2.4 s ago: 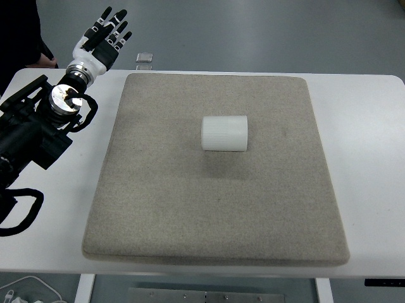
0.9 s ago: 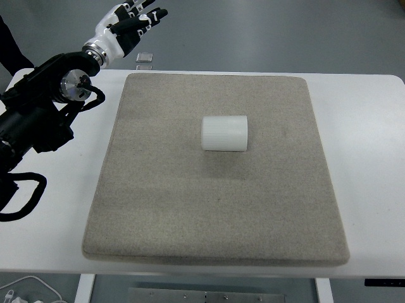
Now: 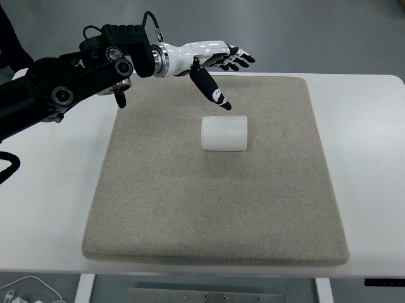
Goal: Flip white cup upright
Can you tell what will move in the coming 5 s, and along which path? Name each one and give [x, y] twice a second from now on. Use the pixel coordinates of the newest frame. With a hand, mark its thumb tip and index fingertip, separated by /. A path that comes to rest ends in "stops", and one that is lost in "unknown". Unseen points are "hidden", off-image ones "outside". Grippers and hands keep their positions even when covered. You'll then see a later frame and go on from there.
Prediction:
white cup: [225, 133] [225, 133] [225, 133] [225, 133] [228, 124] [231, 115] [240, 101] [248, 80] [246, 68] [241, 71] [232, 87]
black and white robot hand: [230, 108]/[254, 61] [217, 136]/[248, 97] [208, 140]/[240, 103] [216, 149]/[247, 113] [225, 141]/[252, 105] [233, 133]/[257, 97] [246, 119]/[265, 80] [253, 93]/[265, 50] [250, 79]/[254, 32] [245, 80]/[244, 33] [237, 96]/[234, 52]

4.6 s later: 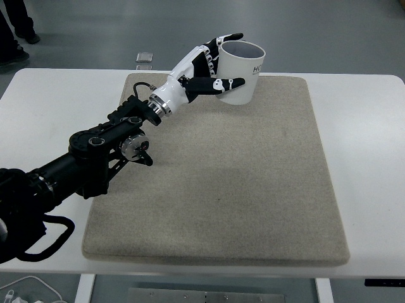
white cup: [240, 73] [230, 90] [229, 102] [229, 106] [229, 109] [228, 113] [225, 119] [223, 122] stops
black and white robot hand: [244, 81]/[242, 35] [235, 99]/[233, 56] [234, 112]/[232, 70] [234, 115]/[233, 74] [235, 119]/[234, 78] [235, 121]/[234, 79] [238, 119]/[235, 73] [235, 103]/[229, 59] [207, 45]/[198, 26] [177, 0]/[164, 0] [142, 0]/[124, 0]

